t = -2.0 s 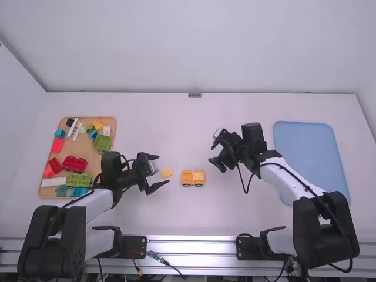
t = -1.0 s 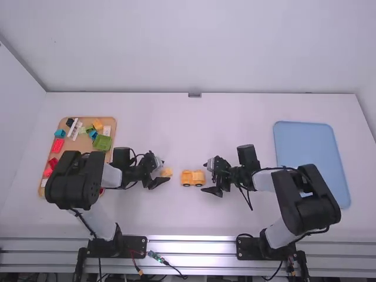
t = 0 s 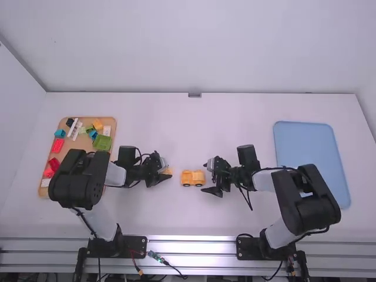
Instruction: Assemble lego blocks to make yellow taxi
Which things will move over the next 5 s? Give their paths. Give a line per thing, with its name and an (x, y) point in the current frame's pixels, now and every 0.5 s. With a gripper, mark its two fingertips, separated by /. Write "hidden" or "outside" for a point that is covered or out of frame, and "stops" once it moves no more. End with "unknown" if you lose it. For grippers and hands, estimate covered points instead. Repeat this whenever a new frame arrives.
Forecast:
small pale yellow block: (166, 173) (166, 172) (165, 170) (163, 167) (167, 166) (172, 171) (176, 174) (181, 178) (185, 178) stops
robot's left gripper: (169, 167)/(172, 176) (168, 168)/(170, 174) (168, 167)/(170, 173) (166, 164)/(168, 170) (169, 163)/(171, 169) (177, 168)/(178, 175) (178, 170)/(178, 177) (185, 174)/(185, 180) (188, 175)/(188, 181) (190, 174)/(190, 181) (191, 173)/(191, 179)
robot's right gripper: (201, 189)/(204, 166) (202, 189)/(204, 166) (201, 191)/(202, 167) (194, 189)/(196, 166) (191, 192)/(194, 169) (191, 188)/(195, 166) (190, 187)/(192, 172) (190, 187)/(190, 175) (193, 188)/(192, 175) stops

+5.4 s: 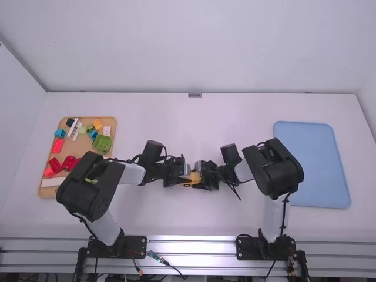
robot's left gripper: (191, 173)/(191, 180) (190, 166)/(192, 180) (189, 174)/(189, 174) (189, 175)/(189, 175) (192, 176)/(192, 176) (192, 174)/(192, 174) (175, 136)/(183, 159) (147, 127)/(164, 140) (141, 121)/(158, 130) (119, 108)/(142, 111) (87, 104)/(109, 97)
robot's right gripper: (192, 185)/(192, 173) (192, 185)/(192, 173) (192, 185)/(192, 173) (192, 185)/(192, 173) (193, 184)/(193, 172) (193, 184)/(193, 172) (193, 184)/(193, 172) (194, 184)/(195, 167) (200, 186)/(203, 165) (210, 183)/(219, 164) (217, 181)/(227, 162)

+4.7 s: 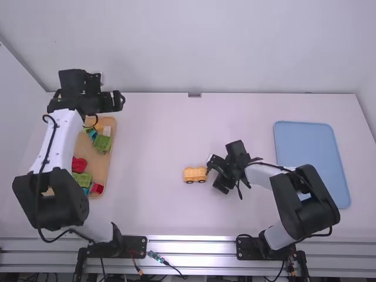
robot's left gripper: (102, 102)/(125, 100) (88, 105)/(109, 98) (91, 113)/(110, 105) (87, 114)/(107, 104) (88, 120)/(104, 110) (92, 125)/(106, 115) (94, 129)/(107, 121) (93, 130)/(105, 123) (95, 127)/(103, 122) (95, 128)/(105, 122) (96, 128)/(101, 125)
robot's right gripper: (214, 186)/(223, 166) (217, 179)/(227, 160) (216, 179)/(227, 159) (215, 175)/(227, 156) stops

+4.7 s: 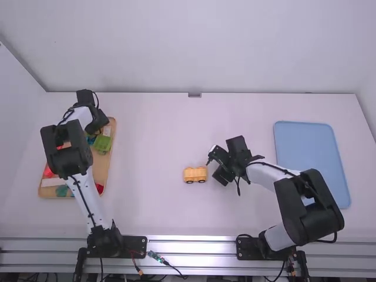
orange-yellow lego block: (98, 126) (98, 126) (106, 113) (133, 122) (168, 157) (169, 172) (168, 173) stops
robot's left gripper: (95, 129)/(103, 123) (97, 127)/(99, 125) (94, 121)/(97, 119) (138, 127)/(142, 129) (168, 160)/(169, 165) (167, 169)/(167, 174) (166, 172)/(166, 177) (165, 171)/(165, 175) (165, 170)/(166, 174) (164, 162)/(167, 182) (163, 160)/(166, 181)
robot's right gripper: (215, 175)/(227, 157) (215, 175)/(227, 156) (212, 172)/(222, 153) (208, 178)/(216, 157) (203, 183)/(209, 161) stops

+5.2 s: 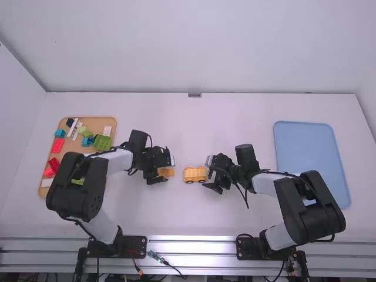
orange-yellow lego block: (166, 172) (166, 172) (166, 172) (166, 171) (166, 169) (168, 167) (176, 167) (183, 168) (187, 170) (191, 170) (192, 172)
robot's left gripper: (164, 158)/(166, 179) (161, 153)/(165, 175) (166, 160)/(169, 179) (166, 162)/(168, 175) (167, 166)/(168, 173) (167, 164)/(168, 168) (177, 165)/(178, 169) (181, 165)/(182, 169) (189, 169)/(189, 174) stops
robot's right gripper: (203, 184)/(209, 162) (202, 185)/(207, 162) (202, 185)/(206, 163) (202, 186)/(206, 163) (202, 186)/(206, 163) (199, 184)/(203, 162) (198, 184)/(200, 162) (194, 185)/(193, 163) (193, 178)/(193, 166) stops

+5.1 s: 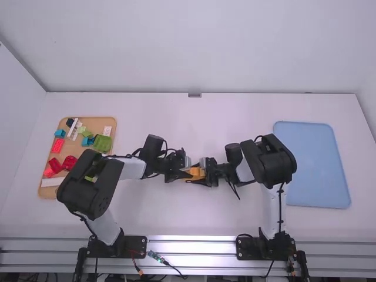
robot's left gripper: (192, 169)/(192, 174) (195, 171)/(196, 176) (195, 170)/(196, 175) (195, 171)/(195, 176) (195, 171)/(195, 176) (198, 170)/(198, 175) (198, 171)/(198, 176) (198, 170)/(199, 175) (198, 169)/(199, 176) (198, 171)/(199, 180) (196, 171)/(197, 180)

